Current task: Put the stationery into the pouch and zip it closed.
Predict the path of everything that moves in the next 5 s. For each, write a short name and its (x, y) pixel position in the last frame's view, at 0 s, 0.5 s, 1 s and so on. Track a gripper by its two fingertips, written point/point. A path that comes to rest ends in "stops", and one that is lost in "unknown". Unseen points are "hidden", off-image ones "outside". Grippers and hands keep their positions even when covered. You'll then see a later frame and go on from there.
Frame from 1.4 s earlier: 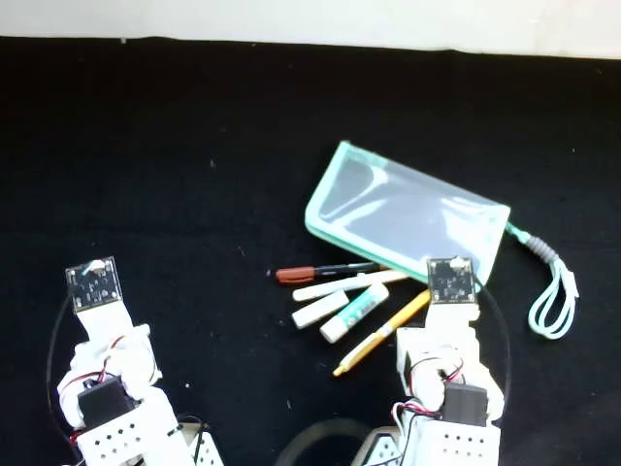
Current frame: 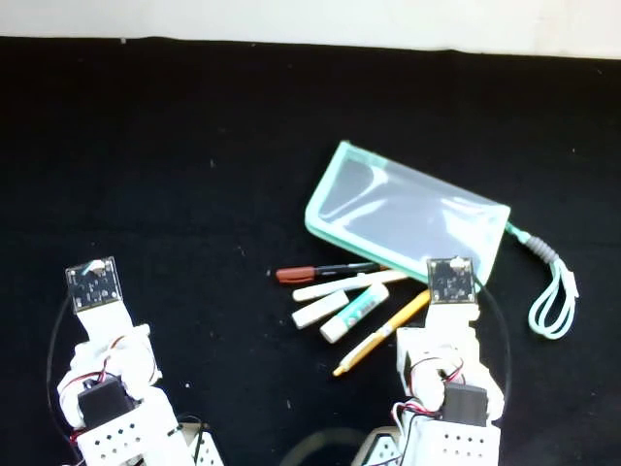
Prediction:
left gripper: (113, 330)/(122, 327) (116, 328)/(126, 326) (119, 327)/(129, 325) (119, 304)/(129, 302) (115, 271)/(127, 270) (120, 208)/(132, 210) (203, 235)/(252, 254) (224, 252)/(281, 277) (226, 260)/(281, 287) stops
right gripper: (427, 320)/(438, 320) (427, 320)/(438, 320) (427, 320)/(438, 320) (421, 292)/(434, 292) (430, 287)/(444, 287) (458, 255)/(479, 253) (518, 238)/(555, 251) (536, 255)/(575, 274) (542, 279)/(579, 301) (553, 299)/(568, 310) (551, 286)/(561, 293)

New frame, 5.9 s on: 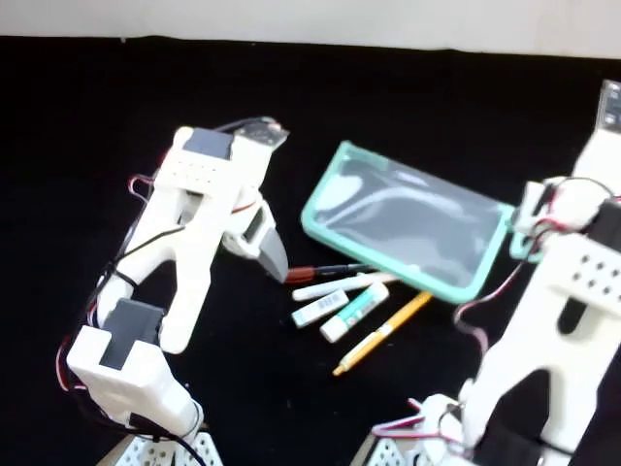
translucent pouch with mint trim: (407, 222) (393, 213) (373, 193) (369, 190) (343, 175) (312, 155) (281, 151) (266, 161) (262, 165) stops
left gripper: (228, 255)/(283, 282) (229, 250)/(285, 278) (224, 231)/(288, 257) (226, 210)/(249, 219) (252, 226)/(264, 232) (284, 250)/(294, 258) (292, 262)/(302, 270) (278, 262)/(287, 269) (201, 242)/(212, 246) (116, 154)/(130, 154) (104, 86)/(161, 85)
right gripper: (536, 221)/(547, 225) (505, 142)/(519, 139) (468, 64)/(484, 62) (441, 17)/(457, 15) (402, 6)/(418, 4) (359, 2)/(374, 1) (292, 10)/(308, 6) (265, 24)/(279, 16) (261, 29)/(276, 20) (261, 31)/(276, 23) (260, 34)/(275, 25)

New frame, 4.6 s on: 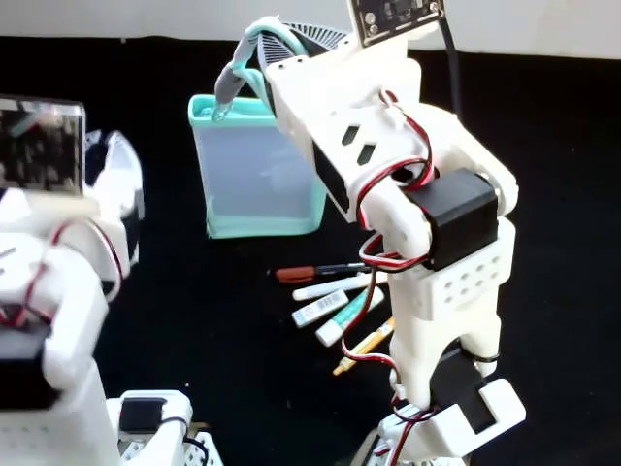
translucent pouch with mint trim: (260, 166) (258, 166) (255, 161) (251, 163) (246, 165) (244, 167) (253, 172) stops
left gripper: (99, 133)/(114, 132) (105, 74)/(173, 74) (128, 89)/(182, 87) (141, 100)/(179, 99) (153, 110)/(175, 111) (165, 120)/(175, 121) (177, 125)/(187, 127) stops
right gripper: (261, 32)/(276, 23) (260, 35)/(275, 25) (255, 52)/(270, 44) (255, 52)/(270, 44) (255, 52)/(270, 44) (271, 51)/(286, 43) (353, 47)/(367, 40) (410, 58)/(424, 51) (442, 60)/(456, 54) (448, 62)/(462, 56) (456, 88)/(473, 82)

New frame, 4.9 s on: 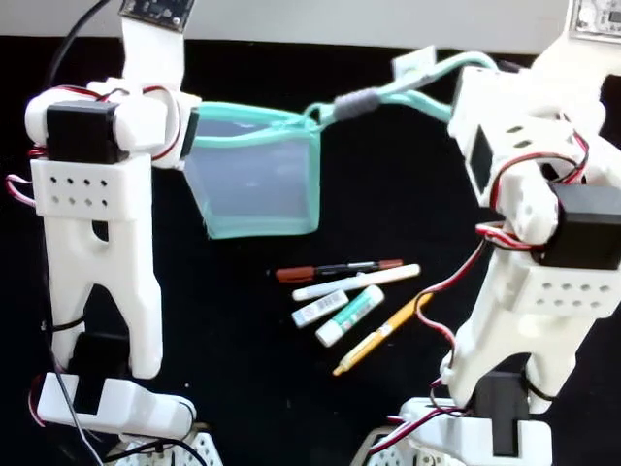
green and white glue stick: (349, 316) (349, 316) (349, 316) (349, 316) (348, 316) (346, 319) (343, 321) (319, 255) (290, 173) (260, 90) (251, 113)
left gripper: (177, 124)/(186, 126) (175, 124)/(185, 126) (175, 124)/(184, 126) (175, 124)/(184, 126) (175, 124)/(184, 126) (175, 124)/(184, 126) (175, 124)/(184, 126) (177, 126)/(187, 129) (181, 129)/(191, 131) (185, 132)/(194, 134) (187, 133)/(197, 136)
right gripper: (466, 68)/(480, 62) (419, 169)/(444, 159) (390, 255)/(421, 240) (373, 301)/(409, 289) (348, 316)/(387, 311) (340, 317)/(373, 314) (332, 317)/(358, 318) (306, 250)/(334, 247) (276, 165)/(309, 159) (246, 80)/(283, 70) (238, 103)/(271, 94)

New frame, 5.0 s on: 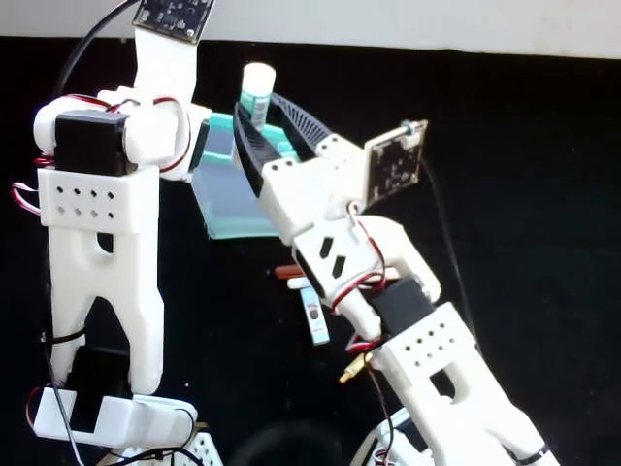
translucent pouch with mint trim: (259, 175) (259, 175) (258, 173) (256, 174) (253, 173) (251, 172) (243, 167) (237, 165) stops
green and white glue stick: (251, 113) (240, 105) (232, 103) (215, 212) (214, 212) (213, 211) stops
eraser in light blue sleeve: (314, 316) (314, 316) (314, 316) (314, 316) (314, 316) (314, 316) (314, 316) (314, 316) (313, 317) (312, 317) (310, 262)
left gripper: (187, 133)/(197, 136) (187, 133)/(197, 136) (187, 133)/(197, 136) (182, 132)/(192, 135) (176, 131)/(186, 134) (174, 129)/(183, 131) (158, 124)/(168, 126) (147, 122)/(157, 123) stops
right gripper: (238, 103)/(271, 94) (227, 96)/(259, 86) (216, 98)/(244, 83) (214, 96)/(252, 79) (377, 190)/(414, 185) (385, 265)/(423, 261) (324, 310)/(360, 301) (308, 324)/(338, 314) (306, 323)/(331, 315) (305, 322)/(324, 317) (301, 272)/(322, 267)

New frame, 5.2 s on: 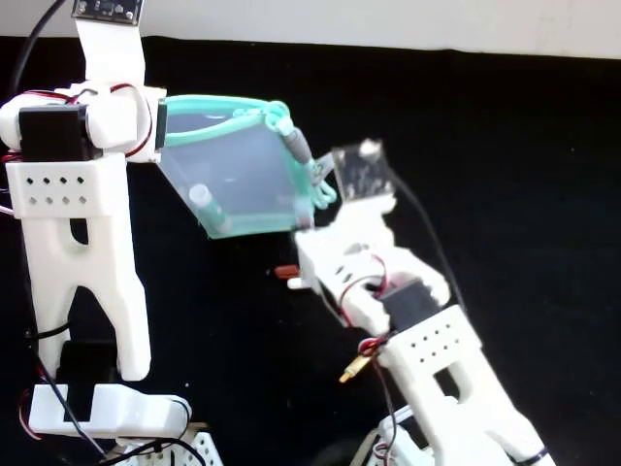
translucent pouch with mint trim: (237, 165) (243, 167) (249, 170) (255, 172) (253, 172) (250, 173) stops
eraser in light blue sleeve: (309, 235) (283, 187) (257, 139) (231, 91) (238, 133) (248, 179) (257, 226) stops
left gripper: (147, 122)/(157, 123) (159, 124)/(169, 125) (171, 125)/(181, 127) (183, 126)/(193, 128) (178, 126)/(188, 128) (173, 127)/(182, 129) (167, 127)/(177, 129) stops
right gripper: (299, 247)/(321, 242) (273, 196)/(295, 190) (246, 145)/(268, 138) (220, 94)/(242, 86) (227, 114)/(251, 105) (237, 136)/(263, 125) (246, 158)/(275, 145) (338, 227)/(367, 221) (386, 286)/(413, 288) (395, 308)/(420, 315) (396, 310)/(418, 320)

